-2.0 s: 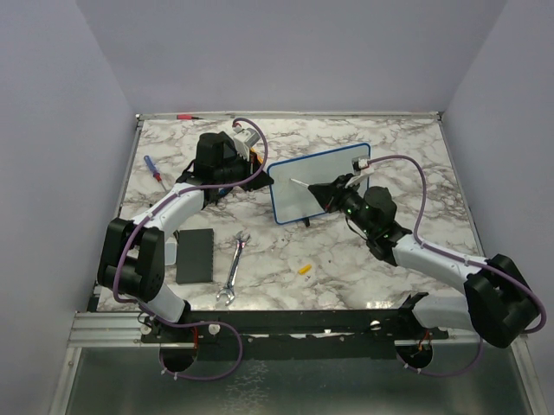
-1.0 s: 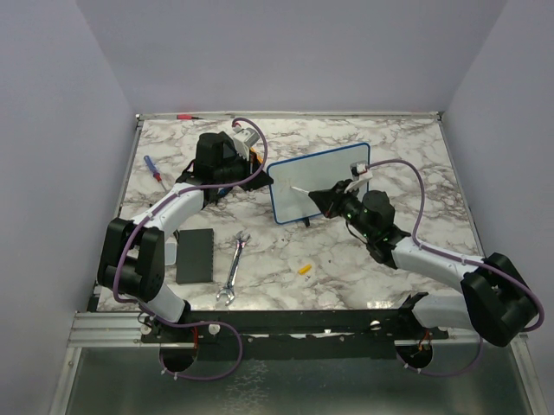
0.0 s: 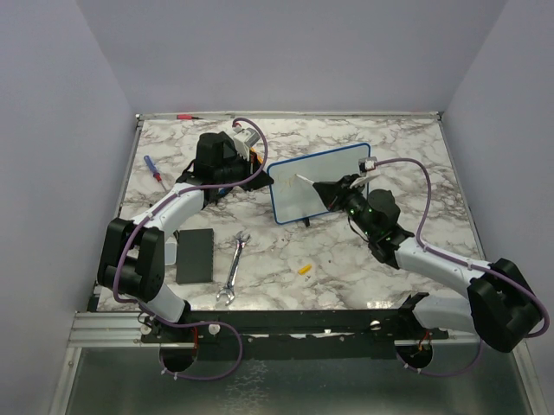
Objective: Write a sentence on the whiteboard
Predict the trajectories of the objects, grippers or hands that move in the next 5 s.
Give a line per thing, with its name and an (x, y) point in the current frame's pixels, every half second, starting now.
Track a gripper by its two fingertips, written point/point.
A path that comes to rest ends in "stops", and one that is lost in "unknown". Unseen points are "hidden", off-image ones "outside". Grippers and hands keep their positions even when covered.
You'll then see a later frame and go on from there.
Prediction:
white marker pen: (313, 183) (313, 190) (314, 190) (315, 185) (319, 182) (320, 188) (320, 192) (323, 190) (326, 187) (324, 184) (322, 183)
robot's right gripper: (317, 182)/(318, 182) (318, 190)/(319, 190) (318, 188)/(319, 188) (320, 184)/(321, 184) (324, 181)/(325, 181) (325, 188)/(326, 188) (325, 191)/(326, 191) (328, 191)/(329, 191) (330, 186)/(332, 186) (327, 183)/(328, 183) (326, 181)/(327, 181)

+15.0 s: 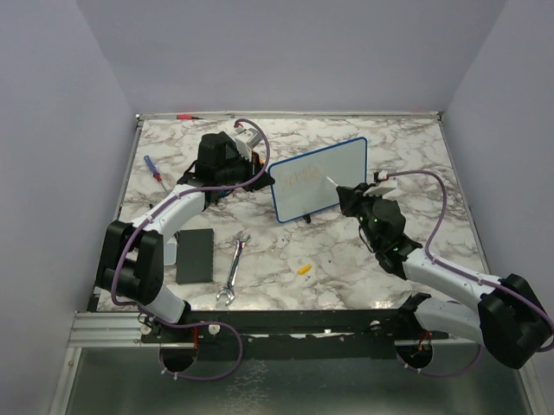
white marker pen: (338, 187) (337, 185) (338, 184) (338, 185) (342, 181) (347, 181) (347, 179) (348, 176) (346, 176) (343, 175) (342, 178)
robot's right gripper: (341, 186)/(342, 186) (339, 185)/(341, 185) (342, 184)/(343, 184) (341, 184)/(343, 185) (345, 181)/(346, 181) (351, 182)/(352, 182) (351, 178)/(353, 178) (351, 177)/(352, 177) (349, 176)/(351, 176) (345, 176)/(346, 176) (345, 179)/(347, 179)

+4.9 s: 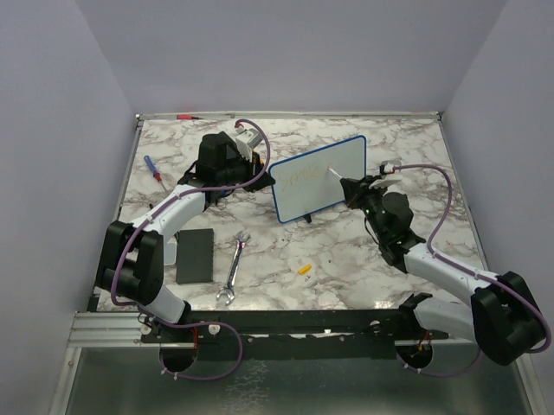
white marker pen: (341, 178) (345, 180) (345, 183) (347, 182) (350, 180) (348, 178) (350, 177) (355, 173) (353, 170) stops
robot's right gripper: (345, 178)/(346, 178) (350, 179)/(352, 179) (348, 183)/(349, 183) (348, 185)/(349, 185) (354, 180)/(356, 180) (351, 179)/(353, 179) (352, 176)/(353, 176) (358, 173)/(360, 173) (356, 171)/(357, 171) stops

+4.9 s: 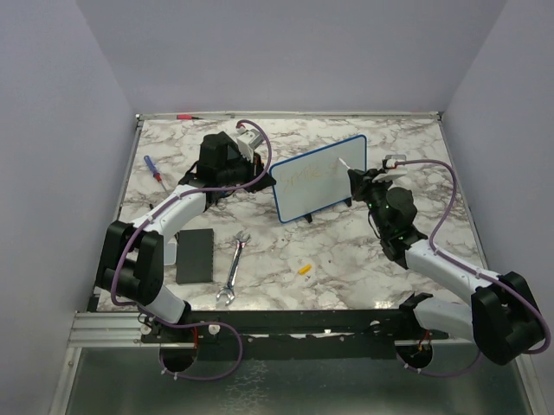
white marker pen: (350, 169) (350, 178) (351, 183) (353, 182) (356, 176) stops
robot's right gripper: (352, 169)/(354, 169) (353, 181)/(354, 181) (354, 183)/(356, 183) (356, 182)/(358, 182) (360, 176)/(361, 176) (357, 175)/(359, 175) (355, 175)/(356, 175) (352, 174)/(353, 174) (359, 171)/(360, 171) stops

